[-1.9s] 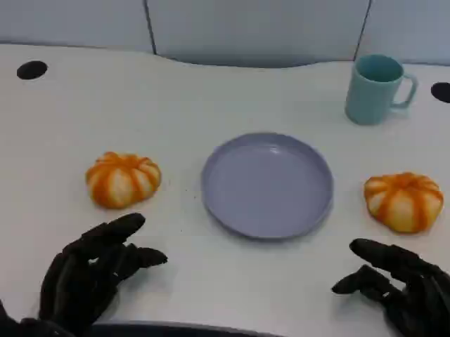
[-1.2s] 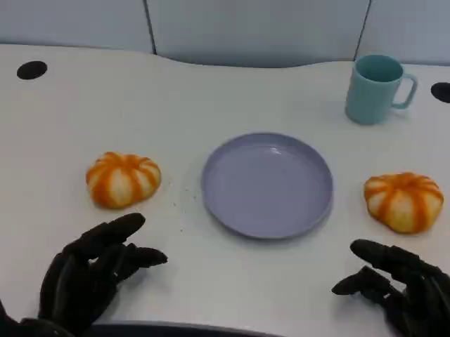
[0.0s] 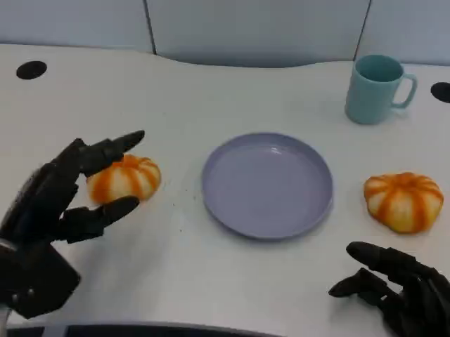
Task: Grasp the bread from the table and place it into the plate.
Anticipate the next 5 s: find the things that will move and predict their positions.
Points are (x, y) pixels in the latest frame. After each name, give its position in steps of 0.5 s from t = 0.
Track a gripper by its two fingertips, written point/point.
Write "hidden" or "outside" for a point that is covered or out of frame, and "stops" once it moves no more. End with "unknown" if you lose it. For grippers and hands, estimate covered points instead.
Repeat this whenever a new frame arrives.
left robot hand: (137, 201)/(143, 133) (127, 190)/(139, 104) (126, 175)/(146, 88) (131, 178)/(148, 100) (137, 186)/(149, 119) (130, 204)/(137, 142) (123, 210)/(129, 145) (130, 214)/(134, 150) (131, 220)/(135, 158) (129, 222)/(132, 165) (127, 222)/(132, 172)
right robot hand: (330, 293)/(347, 248) (329, 293)/(347, 248) (329, 294)/(347, 249) (329, 295)/(347, 250) (330, 295)/(347, 251) (330, 296)/(347, 251) (331, 297)/(348, 252) (332, 297)/(349, 253) (333, 299)/(350, 253) (335, 302)/(353, 256) (337, 305)/(355, 260)

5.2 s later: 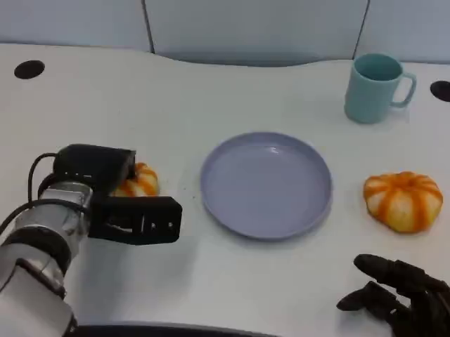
orange striped bread roll: (122, 187) (124, 185) (142, 146) (171, 115) (217, 116) (250, 136) (260, 159) (260, 173) (254, 185) (250, 194) (250, 194)
left robot hand: (127, 222)/(132, 175) (127, 218)/(132, 173) (142, 180)/(150, 135) (167, 150)/(178, 106) (211, 151)/(223, 107) (239, 169)/(256, 126) (247, 190)/(266, 149) (247, 198)/(271, 156) (244, 197)/(280, 150) (246, 189)/(286, 136) (256, 154)/(278, 92)
right robot hand: (338, 305)/(355, 260) (337, 305)/(354, 259) (335, 301)/(351, 255) (333, 300)/(349, 253) (332, 299)/(347, 253) (329, 300)/(344, 254) (324, 303)/(339, 257) stops

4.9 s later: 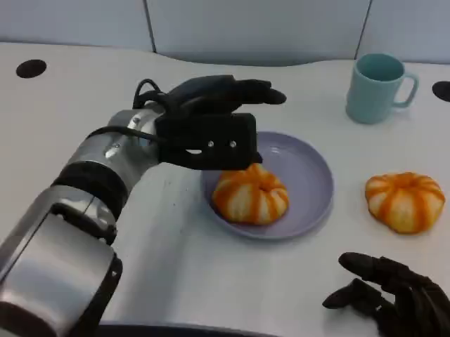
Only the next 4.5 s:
left robot hand: (260, 160)/(285, 98) (239, 128)/(252, 65) (195, 134)/(200, 74) (177, 143)/(183, 87) (164, 169)/(170, 129) (155, 202)/(157, 175) (149, 220)/(149, 197) (150, 229)/(151, 210) (150, 240)/(150, 225) (150, 243)/(146, 232)
right robot hand: (324, 304)/(340, 259) (324, 302)/(340, 257) (326, 300)/(342, 255) (326, 301)/(341, 256) (326, 301)/(342, 257) (326, 304)/(342, 260) (326, 299)/(344, 254) (327, 288)/(348, 246) (327, 282)/(349, 244) (328, 284)/(350, 245)

